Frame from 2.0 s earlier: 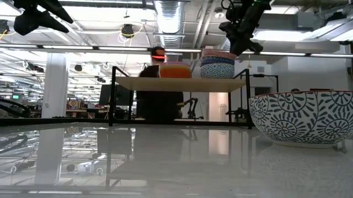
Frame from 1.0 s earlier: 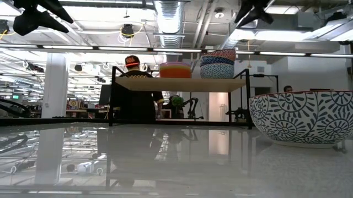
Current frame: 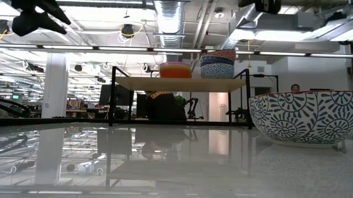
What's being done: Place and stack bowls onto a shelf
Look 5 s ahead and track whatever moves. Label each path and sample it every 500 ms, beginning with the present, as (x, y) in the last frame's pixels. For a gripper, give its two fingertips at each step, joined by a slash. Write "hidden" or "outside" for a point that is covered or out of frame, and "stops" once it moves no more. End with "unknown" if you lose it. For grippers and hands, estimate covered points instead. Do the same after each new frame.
white bowl with dark swirl pattern: (304, 119) (304, 119) (304, 119) (304, 119) (304, 119) (305, 119) (301, 104) (241, 28) (223, 20) (215, 29) (217, 38)
robot's right gripper: outside/(240, 5) (260, 23)/(263, 33) (268, 40)/(274, 51) (292, 73)/(297, 83) (297, 103)/(301, 107) (311, 124)/(312, 124) (306, 116)/(306, 117) (253, 49)/(254, 50) (225, 15)/(226, 16) (223, 38)/(223, 39) (225, 46)/(225, 47)

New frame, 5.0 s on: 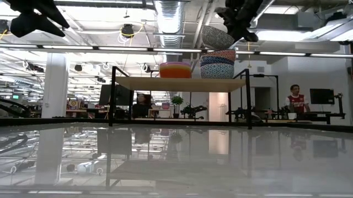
white bowl with dark swirl pattern: (217, 38) (218, 42) (219, 44) (220, 53) stops
robot's left gripper: (66, 36)/(70, 28) (67, 36)/(71, 28) (67, 36)/(71, 28) (67, 36)/(71, 28) (67, 36)/(71, 28) (67, 36)/(71, 28) (76, 20)/(79, 11) (79, 6)/outside outside (66, 9)/(66, 0) (68, 8)/outside
robot's right gripper: (225, 46)/(225, 47) (226, 51)/(226, 52) (228, 52)/(229, 53) (228, 53)/(230, 54) (227, 52)/(231, 54) (221, 39)/(224, 42) (220, 2)/(223, 6) outside outside outside outside

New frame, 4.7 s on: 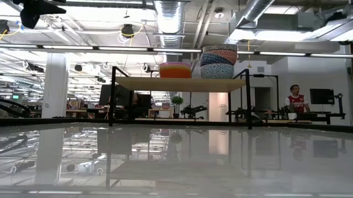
robot's left gripper: (67, 11)/(67, 2) (72, 9)/outside (81, 15)/(79, 4) (77, 23)/(75, 13) (76, 40)/(76, 33) (81, 56)/(81, 47) (79, 55)/(76, 44) (83, 54)/(78, 43) (90, 61)/(86, 50) (92, 63)/(90, 53) (89, 62)/(86, 51)
robot's right gripper: outside outside outside outside/(289, 3) (295, 2)/(288, 9) (292, 16)/(285, 22) (298, 4)/(291, 11) (300, 4)/(292, 11) (296, 13)/(288, 19) (288, 29)/(282, 34) (287, 35)/(281, 40)

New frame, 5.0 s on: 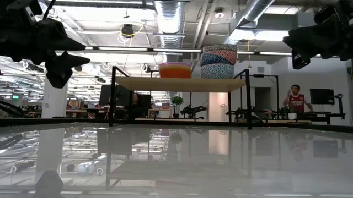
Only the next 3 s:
robot's right gripper: (287, 35)/(281, 40) (288, 48)/(282, 53) (288, 51)/(282, 56) stops

